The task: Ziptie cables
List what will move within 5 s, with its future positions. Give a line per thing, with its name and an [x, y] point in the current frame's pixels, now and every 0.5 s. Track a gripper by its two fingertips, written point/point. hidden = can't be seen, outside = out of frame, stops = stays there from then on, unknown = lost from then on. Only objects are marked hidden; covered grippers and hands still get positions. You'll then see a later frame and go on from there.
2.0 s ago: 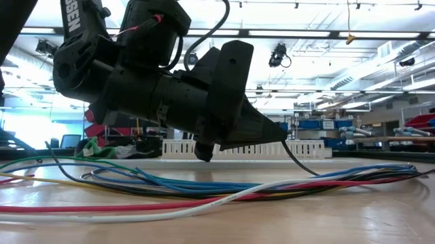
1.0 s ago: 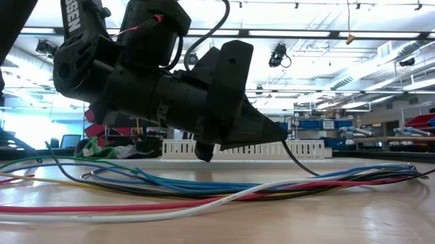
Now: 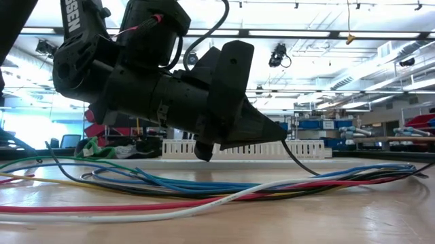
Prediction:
black zip tie: [355, 178] [355, 180] [354, 182] [356, 177] [361, 168] [366, 158] [360, 144] [337, 131] [324, 123] [313, 115] [312, 116]
robot's left gripper: [285, 135]/[285, 135] [285, 135]/[285, 135] [285, 135]/[285, 135] [286, 135]/[286, 135] [286, 135]/[286, 135] [286, 136]/[286, 136] [286, 136]/[286, 136] [297, 103]/[297, 103] [300, 88]/[300, 88] [298, 61]/[298, 61] [298, 61]/[298, 61]
robot's right gripper: outside outside [425, 144]/[425, 143] [364, 109]/[364, 109] [366, 103]/[356, 102] [373, 137]/[363, 136] [365, 114]/[365, 114] [336, 115]/[336, 115] [312, 114]/[312, 114] [297, 116]/[297, 116] [298, 113]/[298, 113]

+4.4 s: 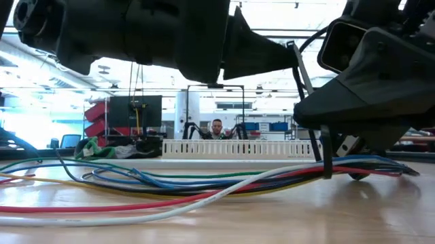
multicolored cable bundle: [209, 188] [209, 188] [209, 189] [209, 189] [208, 187] [208, 187] [208, 187] [207, 186] [207, 185] [206, 183] [204, 179]
black zip tie: [313, 115] [312, 116] [312, 116] [311, 117] [310, 113] [309, 115] [307, 114] [306, 114] [305, 113] [302, 113] [299, 108]
robot's left gripper: [299, 59]/[299, 59] [298, 64]/[298, 64] [298, 62]/[298, 62] [297, 68]/[297, 68] [298, 59]/[298, 59] [297, 67]/[297, 67] [294, 69]/[294, 69] [294, 67]/[294, 67] [294, 68]/[294, 68] [291, 72]/[291, 72] [289, 54]/[289, 54]
robot's right gripper: [298, 117]/[298, 117] [300, 113]/[300, 113] [297, 114]/[297, 114] [298, 113]/[298, 113] [297, 112]/[297, 112] [294, 113]/[294, 113] [293, 113]/[293, 113] [292, 115]/[292, 115] [292, 117]/[292, 117] [292, 123]/[292, 123] [296, 127]/[296, 127]

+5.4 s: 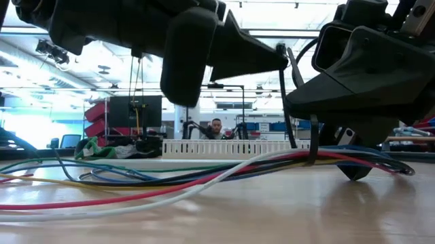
multicolored cable bundle: [204, 179] [205, 181] [205, 182] [205, 183] [205, 184] [204, 185] [204, 186] [204, 188] stops
black zip tie: [298, 107] [301, 109] [301, 112] [301, 114] [299, 115] [295, 117] [292, 120] [288, 128] [287, 131] [285, 132] [283, 134]
robot's left gripper: [286, 62]/[286, 62] [295, 61]/[295, 61] [294, 64]/[294, 64] [292, 69]/[292, 69] [292, 68]/[292, 68] [289, 68]/[289, 68] [287, 72]/[287, 72] [283, 80]/[283, 80] [283, 90]/[283, 90] [284, 86]/[284, 86] [271, 100]/[271, 100]
robot's right gripper: [296, 126]/[296, 126] [294, 126]/[294, 126] [295, 125]/[295, 125] [295, 125]/[295, 125] [286, 115]/[286, 115] [281, 114]/[281, 114] [279, 110]/[279, 110] [272, 110]/[272, 110] [271, 108]/[271, 109] [281, 94]/[271, 128] [288, 94]/[272, 142]

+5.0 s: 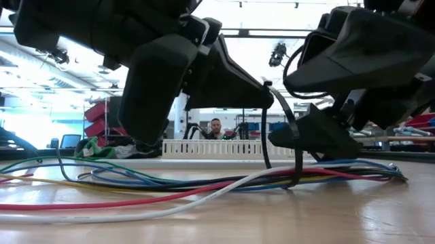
multicolored cable bundle: [204, 190] [204, 190] [204, 190] [204, 190] [204, 189] [203, 188] [200, 179] [197, 171] [196, 170] [194, 167] [194, 164]
black zip tie: [283, 134] [283, 132] [285, 131] [286, 130] [288, 131] [289, 133] [284, 124] [279, 115] [279, 116] [278, 109] [280, 103]
robot's left gripper: [271, 100]/[271, 100] [275, 95]/[275, 95] [282, 91]/[282, 91] [283, 93]/[283, 93] [283, 94]/[283, 94] [283, 97]/[283, 97] [279, 107]/[279, 107] [280, 108]/[280, 108] [279, 104]/[279, 104] [281, 90]/[281, 90] [282, 88]/[282, 88]
robot's right gripper: [288, 94]/[272, 142] [293, 68]/[283, 99] [281, 65]/[272, 91] [276, 62]/[269, 83] [273, 72]/[273, 72] [265, 77]/[265, 77] [259, 61]/[259, 61] [270, 37]/[270, 37] [276, 37]/[276, 37] [277, 52]/[273, 68] [279, 45]/[272, 77]

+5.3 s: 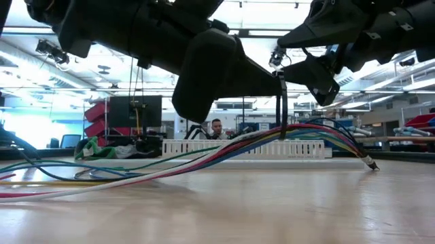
black zip tie: [281, 101] [284, 100] [285, 97] [285, 98] [284, 102] [284, 107] [281, 105] [279, 102] [278, 101] [278, 97] [278, 91]
robot's left gripper: [284, 88]/[284, 88] [288, 85]/[288, 85] [289, 86]/[289, 86] [278, 105]/[284, 108] [285, 96]/[294, 94] [285, 91]/[296, 84] [288, 89]/[293, 84] [289, 89]/[292, 87] [290, 89]/[290, 88] stops
robot's right gripper: [278, 45]/[272, 73] [272, 56]/[270, 71] [272, 62]/[272, 62] [281, 68]/[281, 68] [280, 80]/[280, 80] [279, 73]/[279, 73] [279, 72]/[279, 72] [276, 66]/[276, 66] [275, 66]/[275, 66] [274, 58]/[274, 58] [271, 56]/[271, 56]

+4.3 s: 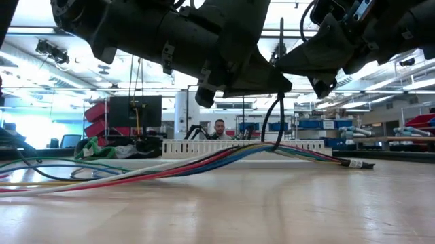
multicolored cable bundle: [192, 166] [191, 163] [191, 161] [190, 158] [190, 157] [190, 157] [190, 159] [191, 162] stops
black zip tie: [277, 99] [278, 93] [278, 87] [279, 81] [281, 75] [281, 75] [281, 76] [281, 79] stops
robot's left gripper: [289, 90]/[289, 90] [289, 88]/[289, 88] [290, 86]/[290, 86] [289, 89]/[290, 89] [290, 89]/[290, 89] [289, 89]/[290, 89] [287, 97]/[290, 95] [286, 96]/[291, 93] [284, 102]/[289, 99] [283, 108]/[287, 106] [283, 108]/[283, 108]
robot's right gripper: [274, 63]/[274, 63] [272, 57]/[272, 57] [277, 44]/[277, 44] [276, 41]/[276, 41] [279, 26]/[279, 26] [281, 19]/[281, 19] [280, 11]/[280, 11] [282, 10]/[282, 10] [283, 5]/[283, 5] stops

